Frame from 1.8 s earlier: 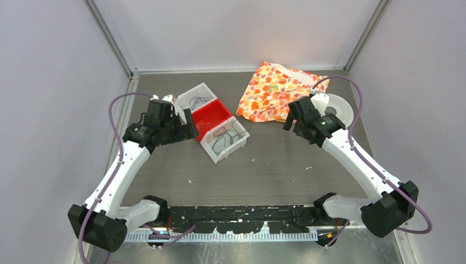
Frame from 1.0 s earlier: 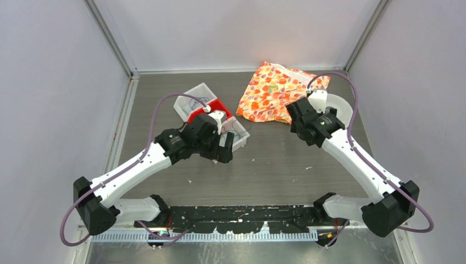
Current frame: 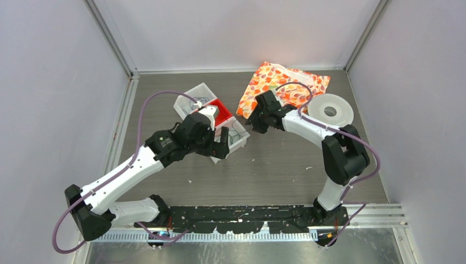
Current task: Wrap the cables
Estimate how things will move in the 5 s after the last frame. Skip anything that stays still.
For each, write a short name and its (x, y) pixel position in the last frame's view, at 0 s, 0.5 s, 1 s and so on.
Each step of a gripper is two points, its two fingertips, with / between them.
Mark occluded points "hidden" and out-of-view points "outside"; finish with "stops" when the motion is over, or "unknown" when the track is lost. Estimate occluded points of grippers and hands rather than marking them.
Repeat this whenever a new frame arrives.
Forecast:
thin green cable: (226, 139) (228, 137) (242, 107) (248, 122) (248, 131) (246, 131) (231, 127) (217, 127) (209, 123) (208, 122) (213, 124)
robot's left gripper: (206, 145)/(228, 150) (203, 143)/(225, 148) (189, 114)/(213, 121) (216, 124)/(234, 133) (231, 128)/(246, 136) (249, 123)/(251, 124) (227, 109)/(227, 110) (211, 86)/(211, 86) (209, 85)/(210, 86) (210, 88)/(210, 88) (210, 89)/(211, 90)
robot's right gripper: (246, 125)/(253, 129) (251, 124)/(251, 124) (256, 66)/(256, 67) (256, 86)/(256, 86) (257, 89)/(257, 89) (256, 94)/(256, 94) (277, 97)/(280, 98) (250, 135)/(270, 136) (231, 146)/(249, 142) (216, 129)/(232, 121) (224, 115)/(224, 115)

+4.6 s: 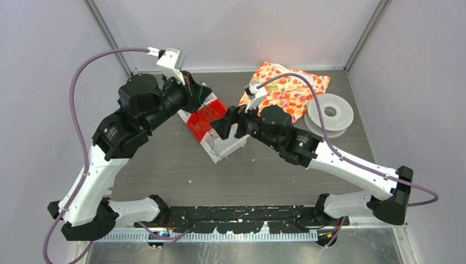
thin green cable: (208, 123) (215, 125) (243, 118) (255, 123) (251, 165) (248, 169) (243, 170) (244, 172) (245, 174) (243, 172) (242, 171)
robot's left gripper: (210, 88)/(211, 88) (208, 90)/(208, 90) (179, 84)/(180, 84) (173, 88)/(200, 96) (210, 99)/(231, 112) (237, 113)/(251, 125) (258, 114)/(265, 127) (263, 120)/(265, 130) (266, 127)/(266, 127) (251, 110)/(252, 110) (248, 106)/(249, 106)
robot's right gripper: (212, 123)/(229, 116) (239, 114)/(239, 114) (323, 120)/(323, 121) (338, 124)/(338, 124) (307, 124)/(307, 124) (283, 133)/(283, 133) (267, 139)/(267, 139) (266, 139)/(266, 139) (263, 140)/(271, 135) (306, 116)/(333, 121) (330, 117)/(341, 135)

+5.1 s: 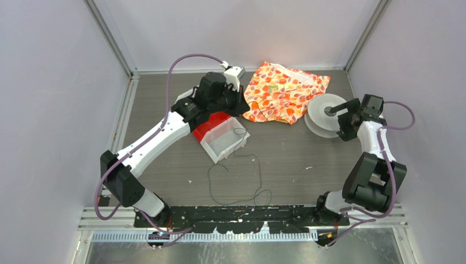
white plastic spool: (328, 115) (329, 115) (325, 111) (316, 102) (283, 117) (278, 119) (274, 126) (274, 131) (274, 133) (271, 130) (272, 128)
robot's left gripper: (249, 108)/(249, 108) (249, 109)/(249, 109) (249, 110)/(249, 110) (244, 105)/(244, 105) (221, 95)/(222, 95) (223, 97)/(224, 97) (227, 99)/(228, 99) (234, 103)/(235, 103) (242, 103)/(243, 103) (257, 108)/(257, 109) (260, 107)/(261, 108)
robot's right gripper: (330, 114)/(337, 133) (329, 113)/(332, 132) (331, 117)/(331, 119) (317, 105)/(317, 105) (276, 124)/(276, 124) (270, 118)/(271, 118) (262, 113)/(278, 117) (282, 117)/(297, 121) (288, 123)/(288, 123) (282, 123)/(288, 125) (288, 118)/(299, 123)

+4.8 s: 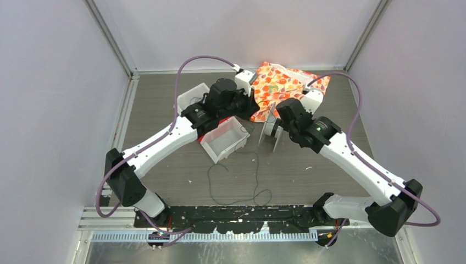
white plastic spool: (272, 128) (272, 128) (271, 129) (271, 129) (271, 128) (272, 129) (275, 131) (274, 130) (273, 131) (282, 119) (288, 104)
robot's left gripper: (259, 107)/(259, 107) (263, 108)/(264, 109) (263, 111)/(263, 112) (266, 113)/(267, 113) (266, 114)/(267, 114) (266, 116)/(266, 116) (266, 117)/(267, 117) (267, 118)/(267, 118) (268, 117)/(268, 118) (255, 93)/(270, 99) (233, 138)/(243, 144)
robot's right gripper: (286, 119)/(295, 122) (283, 118)/(299, 126) (278, 123)/(293, 131) (277, 123)/(291, 131) (277, 126)/(288, 132) (280, 129)/(287, 132) (285, 129)/(288, 130) (285, 131)/(287, 131) (285, 133)/(286, 133) (297, 121)/(297, 122) (305, 107)/(305, 107)

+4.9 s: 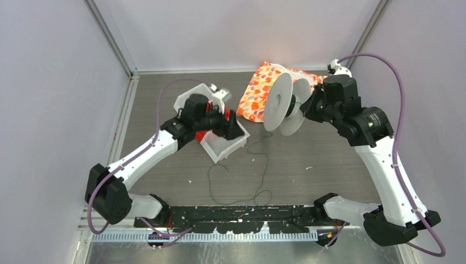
thin green cable: (249, 172) (254, 169) (258, 166) (256, 166) (250, 139) (248, 117) (252, 105) (251, 113) (248, 136) (245, 139) (247, 146)
white plastic spool: (287, 104) (296, 97) (304, 86) (305, 89) (299, 100) (290, 114) (284, 124) (287, 130) (319, 86) (326, 54) (313, 62)
robot's left gripper: (233, 126)/(244, 133) (244, 145)/(253, 155) (259, 138)/(267, 151) (272, 144)/(274, 148) (252, 100)/(252, 101) (252, 67)/(253, 67) (257, 43)/(258, 44) (257, 48)/(258, 48) (253, 86)/(254, 86) (247, 120)/(247, 120) (252, 149)/(253, 149)
robot's right gripper: (303, 108)/(304, 108) (313, 102)/(313, 102) (323, 94)/(324, 94) (324, 96)/(324, 96) (317, 105)/(318, 105) (310, 113)/(310, 113) (305, 121)/(305, 121) (308, 133)/(308, 133) (338, 101)/(339, 101) (341, 68)/(341, 69) (325, 69)/(326, 69)

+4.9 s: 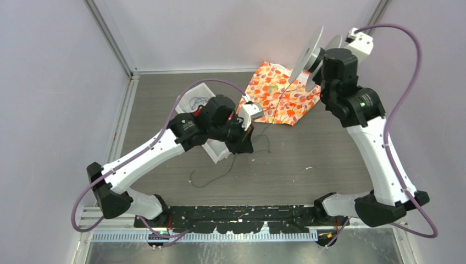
thin green cable: (248, 144) (246, 164) (241, 150) (245, 142) (244, 149) (245, 153) (245, 154) (244, 155) (242, 155) (245, 160) (247, 156)
white plastic spool: (315, 60) (291, 85) (286, 121) (283, 142) (297, 127) (305, 89) (305, 73) (301, 71) (280, 92) (285, 109) (298, 99)
robot's left gripper: (252, 149)/(253, 150) (257, 133)/(258, 134) (265, 95)/(266, 96) (267, 74)/(267, 75) (263, 91)/(264, 91) (270, 106)/(270, 107) (271, 116)/(272, 117) (275, 117)/(275, 117) (275, 108)/(276, 108) (276, 109)/(279, 112) (253, 96)/(262, 107)
robot's right gripper: (326, 69)/(326, 69) (304, 88)/(305, 88) (299, 119)/(300, 119) (298, 137)/(299, 136) (314, 132)/(315, 131) (327, 93)/(328, 93) (319, 77)/(319, 77) (317, 76)/(317, 76) (291, 91)/(292, 91) (296, 104)/(296, 104) (316, 97)/(317, 97)

